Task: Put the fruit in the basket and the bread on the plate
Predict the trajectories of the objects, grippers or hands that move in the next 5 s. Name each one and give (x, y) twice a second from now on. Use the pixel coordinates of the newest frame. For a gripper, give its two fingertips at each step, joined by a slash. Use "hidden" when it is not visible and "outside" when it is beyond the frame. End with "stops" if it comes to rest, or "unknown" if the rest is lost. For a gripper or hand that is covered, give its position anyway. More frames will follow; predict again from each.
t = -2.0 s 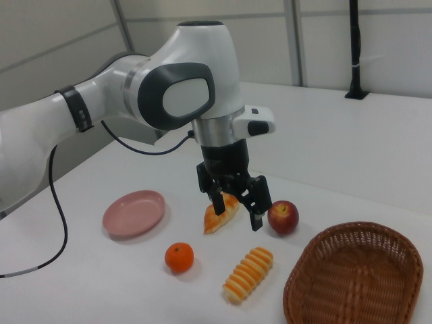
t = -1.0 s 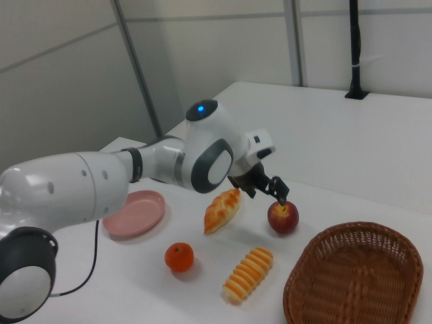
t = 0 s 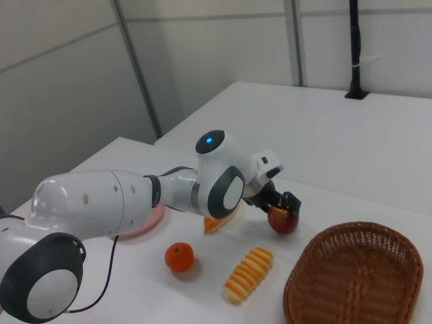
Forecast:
red apple: (283, 217) (301, 228) (318, 239) (335, 249) (338, 262) (341, 274) (344, 287) stops
striped bread roll: (248, 275) (248, 275) (248, 275) (248, 275) (248, 275) (248, 275) (248, 275) (247, 276) (229, 251) (198, 214) (166, 214)
gripper: (297, 214)/(269, 210) (297, 211)/(272, 209) (316, 190)/(292, 184) (353, 245)/(325, 233) (365, 277)/(335, 267) (341, 239)/(309, 226) (260, 243)/(231, 239) (263, 274)/(243, 274) (255, 250)/(249, 250) (201, 203)/(195, 203) (134, 190)/(129, 191)

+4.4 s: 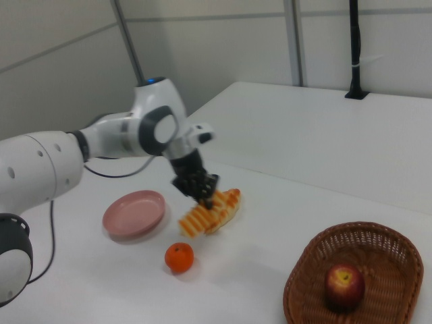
striped bread roll: (203, 214) (170, 214) (138, 213) (119, 213) (119, 213) (119, 213) (119, 213) (119, 213) hidden hidden hidden
orange: (179, 257) (179, 257) (179, 257) (179, 257) (181, 258) (194, 254) (216, 241) (252, 237) (342, 262) (377, 276) (381, 284)
gripper: (213, 208)/(207, 208) (139, 187)/(135, 187) (136, 200)/(118, 201) (145, 199)/(120, 202) (188, 236)/(164, 243) (197, 250)/(173, 258) (201, 252)/(180, 259) (266, 223)/(243, 221) (366, 250)/(338, 238) (404, 291)/(373, 277) (389, 258)/(354, 242)

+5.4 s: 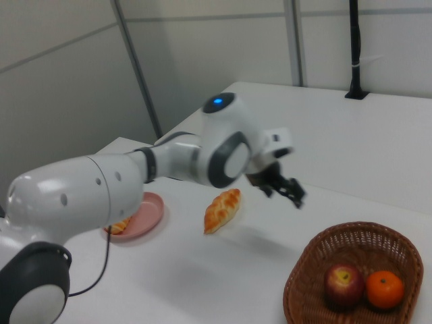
pointed braided bread: (222, 211) (222, 211) (222, 211) (233, 202) (248, 191) (262, 180) (219, 191) (176, 203) (134, 215) (133, 218) (133, 220)
gripper: (301, 206)/(274, 196) (242, 205)/(218, 200) (231, 210)/(207, 209) (227, 217)/(206, 218) (224, 217)/(216, 217) (256, 187)/(251, 186) (245, 174)/(239, 172) (165, 186)/(160, 186) (131, 218)/(126, 218) (133, 214)/(117, 217) (148, 180)/(123, 180)

